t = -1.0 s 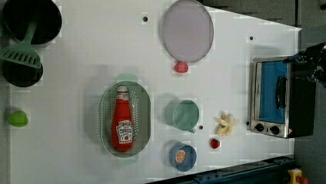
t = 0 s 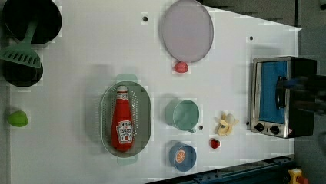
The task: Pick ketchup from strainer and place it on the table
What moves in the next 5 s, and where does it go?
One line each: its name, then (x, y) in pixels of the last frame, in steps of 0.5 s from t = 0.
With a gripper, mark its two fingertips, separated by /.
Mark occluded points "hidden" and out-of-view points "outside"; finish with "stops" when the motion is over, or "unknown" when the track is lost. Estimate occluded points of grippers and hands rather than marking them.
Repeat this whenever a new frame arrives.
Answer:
red ketchup bottle: (122, 122) (122, 122) (122, 122) (122, 122) (121, 123) (120, 124) (119, 125) (141, 114) (164, 102) (206, 84) (246, 75)
black robot gripper: (278, 84)/(294, 104) (227, 97)/(242, 111) (176, 110)/(190, 118) (125, 123)/(138, 125) (119, 124)/(131, 126) (115, 125)/(127, 127) (110, 126)/(123, 127) (132, 113)/(144, 115) (155, 100)/(167, 103) (199, 82)/(211, 85) (239, 74)/(251, 77)

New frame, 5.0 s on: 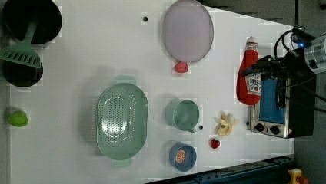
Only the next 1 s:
red ketchup bottle: (249, 74) (240, 81) (217, 92)
black robot gripper: (241, 74)/(254, 77) (234, 80)/(246, 83) (217, 89)/(231, 94)

